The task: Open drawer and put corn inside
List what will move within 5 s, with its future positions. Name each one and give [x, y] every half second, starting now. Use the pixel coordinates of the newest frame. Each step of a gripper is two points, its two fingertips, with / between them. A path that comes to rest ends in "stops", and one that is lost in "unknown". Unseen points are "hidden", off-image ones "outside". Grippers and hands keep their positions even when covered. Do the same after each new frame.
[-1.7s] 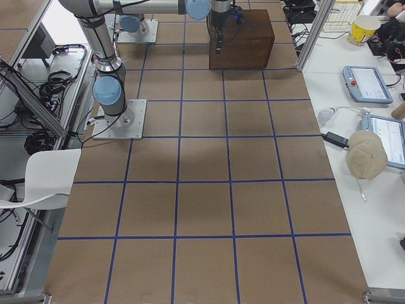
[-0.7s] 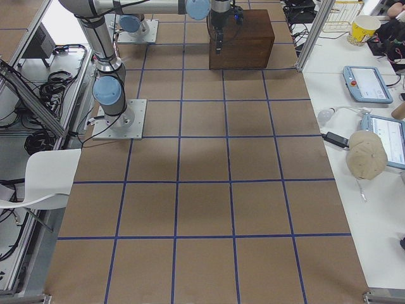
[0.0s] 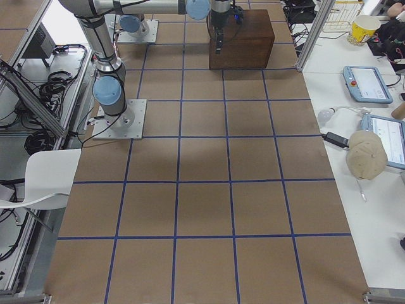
robot's left gripper: outside outside outside/[230, 3] [228, 6]/[229, 11] [228, 12]/[229, 17] [227, 15]/[228, 19] [227, 16]/[228, 20] [227, 18]/[228, 22] [227, 20]/[228, 23] stops

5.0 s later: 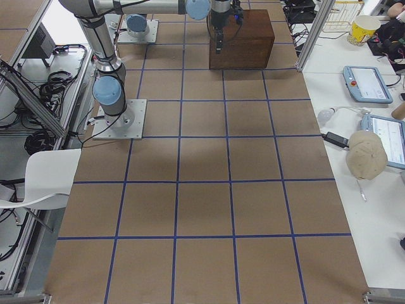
robot's left gripper: [229, 22]/[231, 25] [229, 18]/[231, 21] [228, 15]/[230, 18] [227, 12]/[230, 15] [227, 11]/[230, 13] [227, 8]/[230, 11] [225, 1]/[227, 5] outside/[221, 1] outside/[217, 1] outside/[212, 5] [216, 3]/[211, 8]

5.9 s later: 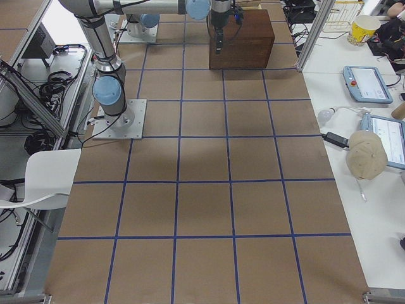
robot's left gripper: [215, 4]/[213, 6] [216, 2]/[214, 4] outside outside outside outside/[230, 2] [229, 5]/[229, 7] [228, 9]/[228, 11] [227, 10]/[228, 14] [227, 8]/[229, 14] outside/[230, 5]

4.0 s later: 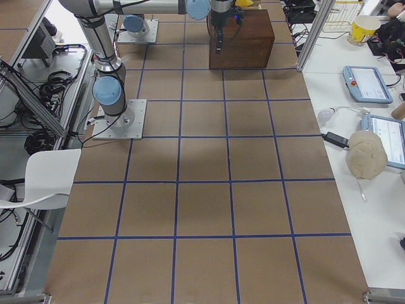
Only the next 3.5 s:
robot's left gripper: [227, 10]/[228, 14] [227, 8]/[229, 14] outside/[230, 6] outside outside stops

